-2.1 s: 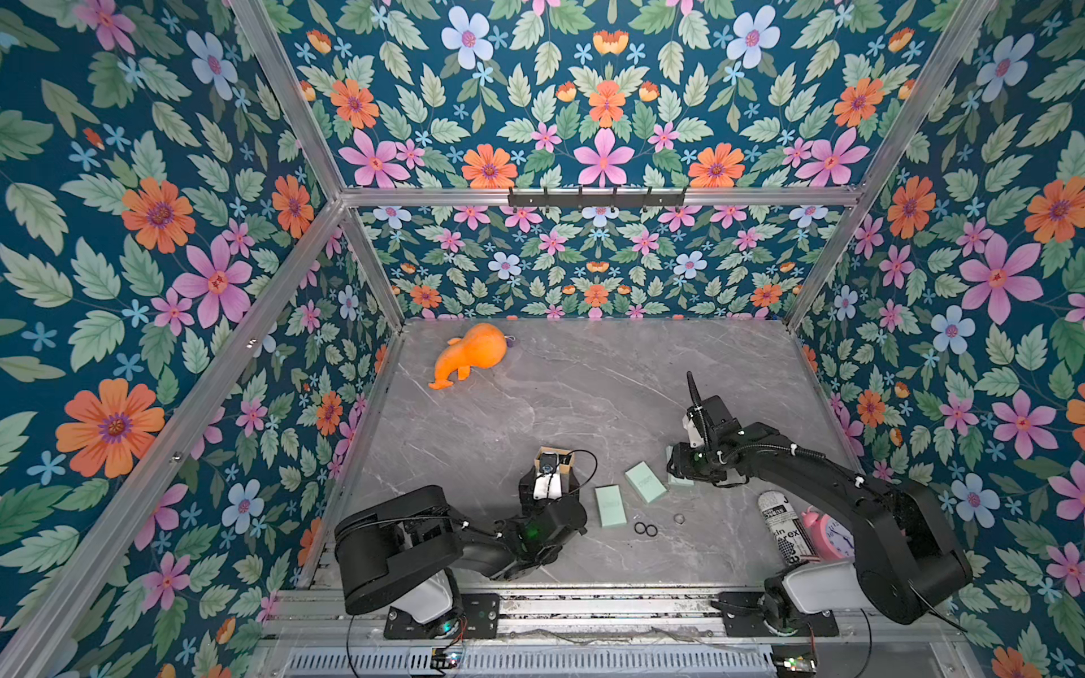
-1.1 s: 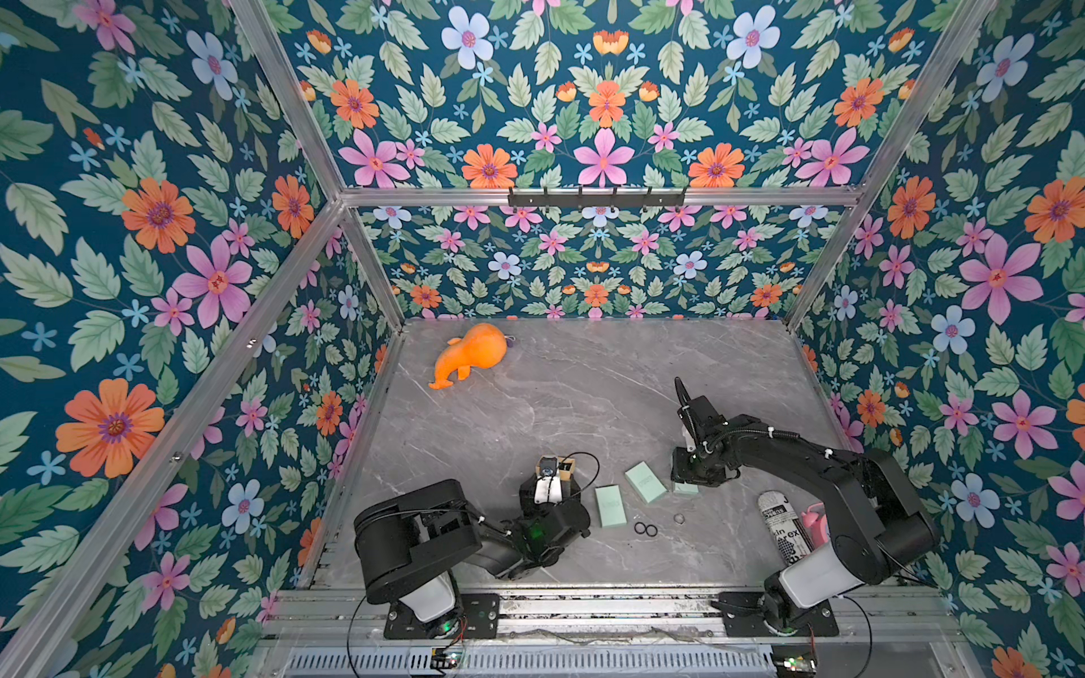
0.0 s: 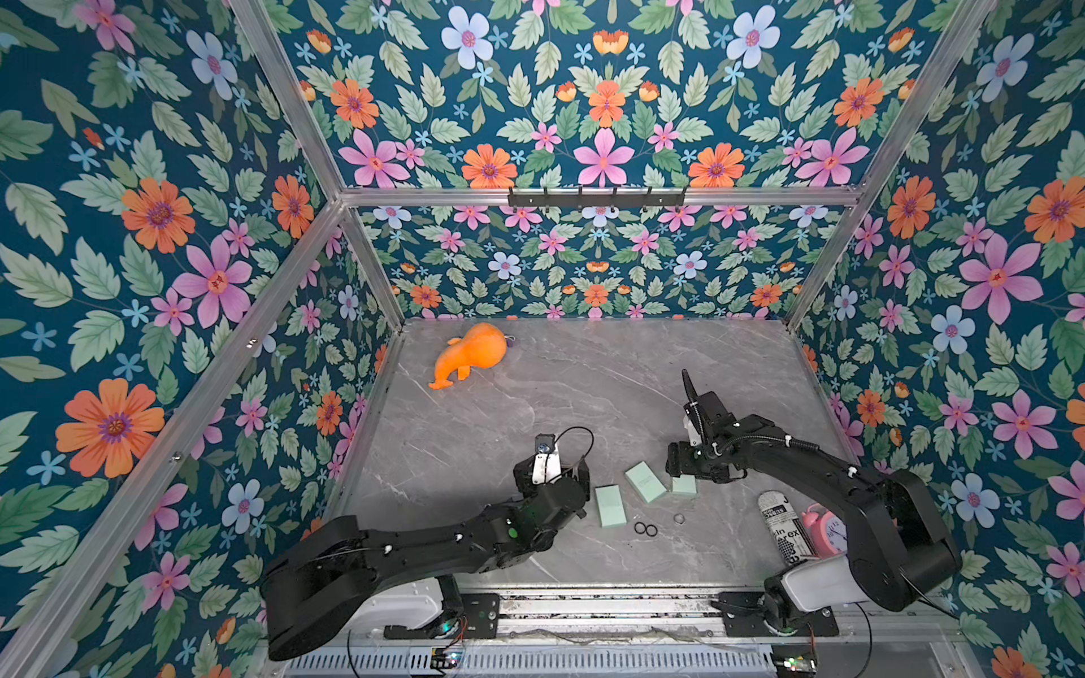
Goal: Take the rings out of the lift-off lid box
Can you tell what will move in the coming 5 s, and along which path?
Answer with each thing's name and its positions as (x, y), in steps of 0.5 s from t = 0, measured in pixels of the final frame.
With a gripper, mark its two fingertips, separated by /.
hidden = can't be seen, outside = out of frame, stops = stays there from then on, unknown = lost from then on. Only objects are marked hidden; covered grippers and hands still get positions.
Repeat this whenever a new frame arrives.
robot's left gripper: (537, 456)/(581, 458) (487, 422)/(530, 419) (459, 429)/(500, 420) (466, 432)/(505, 424) (469, 433)/(507, 425) (469, 434)/(507, 425) (471, 437)/(508, 429) (492, 472)/(522, 460) (516, 490)/(540, 482) (524, 493)/(542, 486) (529, 493)/(542, 488)
robot's right gripper: (667, 469)/(698, 473) (613, 469)/(636, 467) (567, 471)/(585, 469) (553, 471)/(569, 469) (554, 472)/(568, 470) (552, 474)/(565, 471) (554, 475)/(562, 473) (557, 474)/(561, 473) (557, 477)/(560, 477) (553, 481)/(556, 481) (550, 483)/(553, 482)

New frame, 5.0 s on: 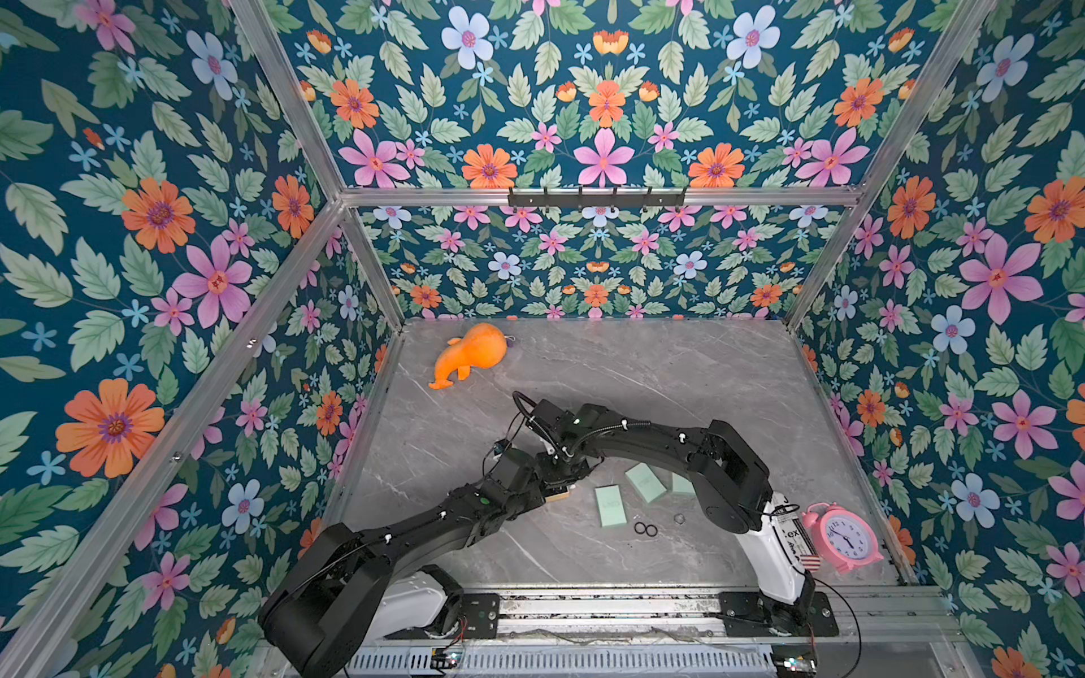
robot's right gripper: (550, 483)/(553, 482) (550, 483)/(553, 482) (553, 481)/(555, 481) (553, 478)/(556, 478) (554, 473)/(557, 473) (574, 470)/(577, 470) (588, 466)/(591, 467) (588, 463)/(595, 464) (578, 462)/(591, 462) (562, 485)/(573, 484) (562, 485)/(571, 483)

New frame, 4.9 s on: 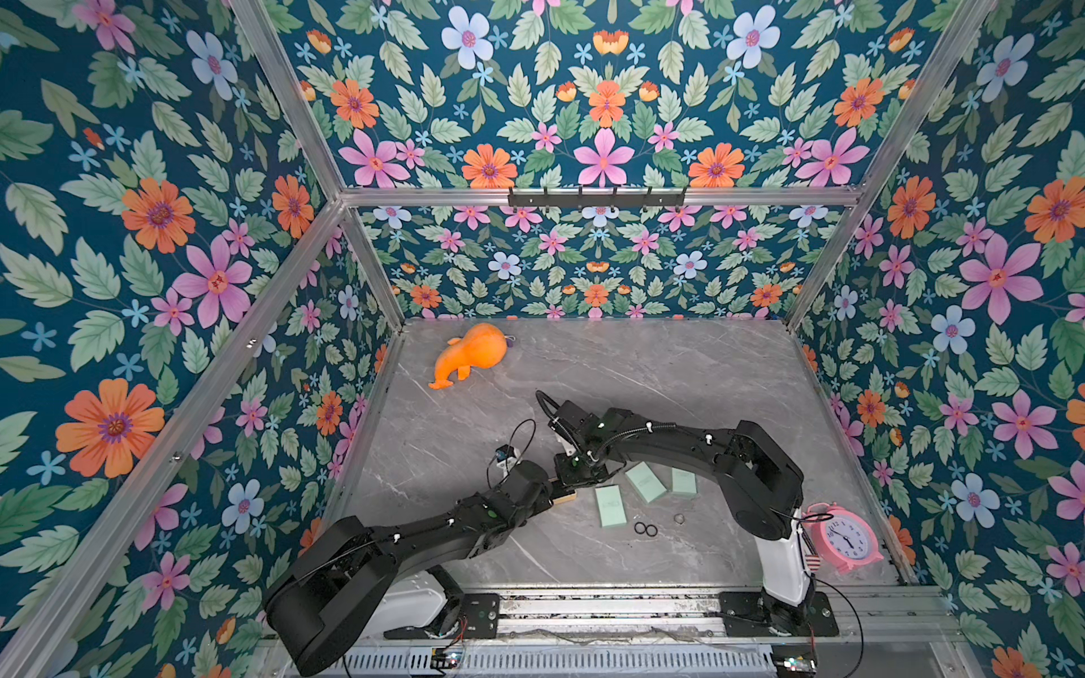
robot's right gripper: (561, 485)/(571, 484) (564, 487)/(571, 486) (568, 485)/(570, 485) (570, 483)/(571, 483) (569, 481)/(570, 481) (572, 476)/(573, 476) (575, 474)/(576, 474) (578, 475)/(579, 475) (580, 476)/(581, 476) (596, 468)/(597, 469) (609, 466)/(610, 466)

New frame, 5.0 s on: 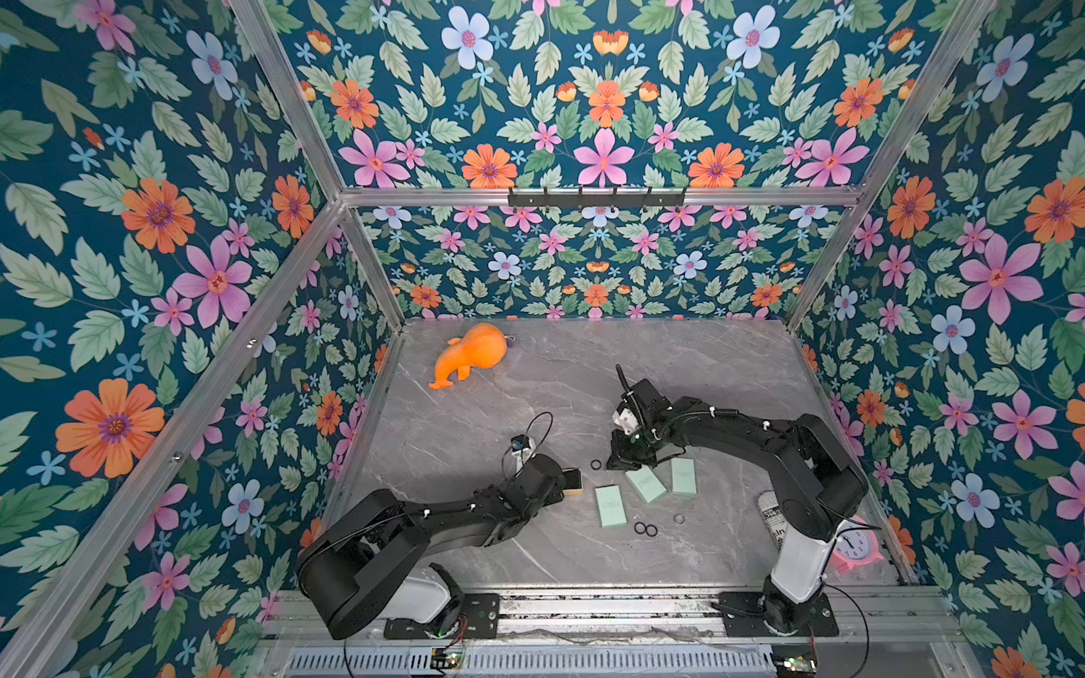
robot's left gripper: (541, 485)/(553, 481) (531, 485)/(554, 481) (533, 475)/(562, 471) (552, 472)/(594, 464) (567, 475)/(608, 466) (573, 480)/(614, 471) (574, 482)/(614, 476) (576, 474)/(616, 483) (567, 445)/(611, 453) (558, 494)/(598, 479) (552, 511)/(585, 486)
robot's right gripper: (608, 466)/(609, 466) (610, 466)/(611, 466) (603, 457)/(622, 461) (624, 436)/(662, 437) (697, 457)/(744, 459) (703, 461)/(751, 464) (701, 463)/(748, 466) (697, 466)/(744, 468) (684, 470)/(730, 472) (673, 476)/(717, 478) (670, 474)/(712, 479)

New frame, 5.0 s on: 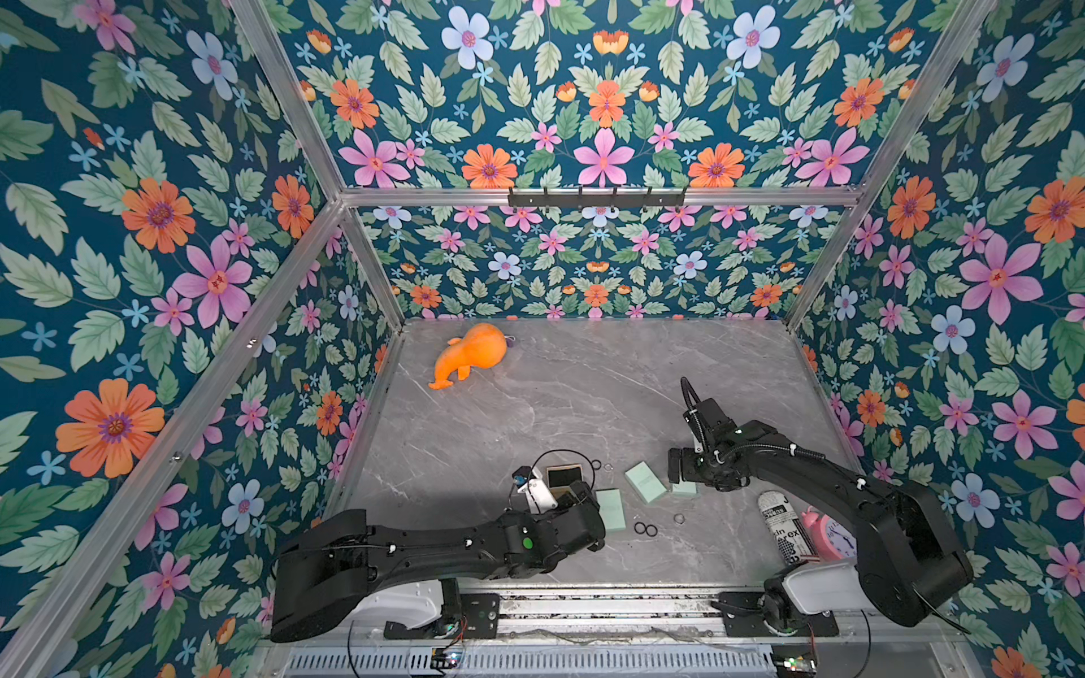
tan box base with black insert: (565, 478) (565, 478) (563, 478) hidden hidden hidden (578, 464) stops
robot's left gripper: (552, 512)/(587, 487) (547, 504)/(578, 477) (555, 496)/(583, 469) (548, 492)/(575, 464) (552, 485)/(577, 457) (561, 464)/(588, 437) (552, 432)/(583, 409) (488, 419)/(531, 406) (460, 426)/(507, 420) stops

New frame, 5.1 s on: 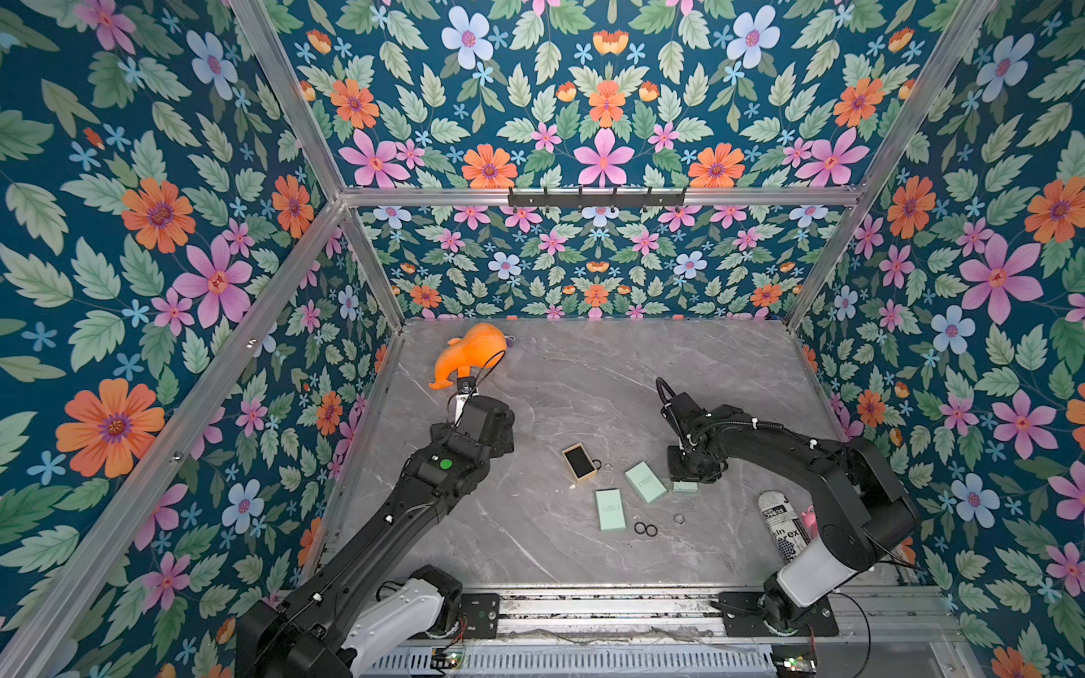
mint green box lid: (685, 473) (644, 467) (606, 464) (592, 462) (586, 459) stops
robot's right gripper: (674, 478)/(694, 479) (642, 465)/(661, 461) (595, 470)/(613, 462) (584, 468)/(601, 459) (577, 466)/(594, 458) stops

